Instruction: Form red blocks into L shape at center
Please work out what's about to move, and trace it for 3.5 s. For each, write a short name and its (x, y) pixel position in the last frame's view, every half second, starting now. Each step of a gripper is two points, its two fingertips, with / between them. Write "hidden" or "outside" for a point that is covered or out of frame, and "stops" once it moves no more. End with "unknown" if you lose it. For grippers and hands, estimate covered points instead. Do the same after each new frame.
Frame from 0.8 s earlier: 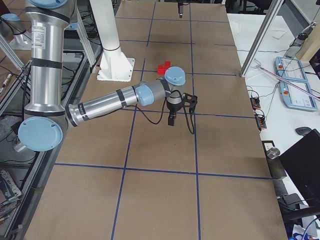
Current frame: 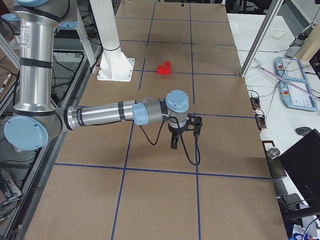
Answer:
robot's left gripper: (182, 2)/(181, 7) outside outside outside outside stops
robot's right gripper: (178, 129)/(175, 145) (174, 135)/(172, 151) (173, 135)/(171, 152) (172, 135)/(170, 152) (169, 136)/(168, 153) (166, 139)/(164, 155) (163, 142)/(162, 158) (163, 142)/(162, 159)

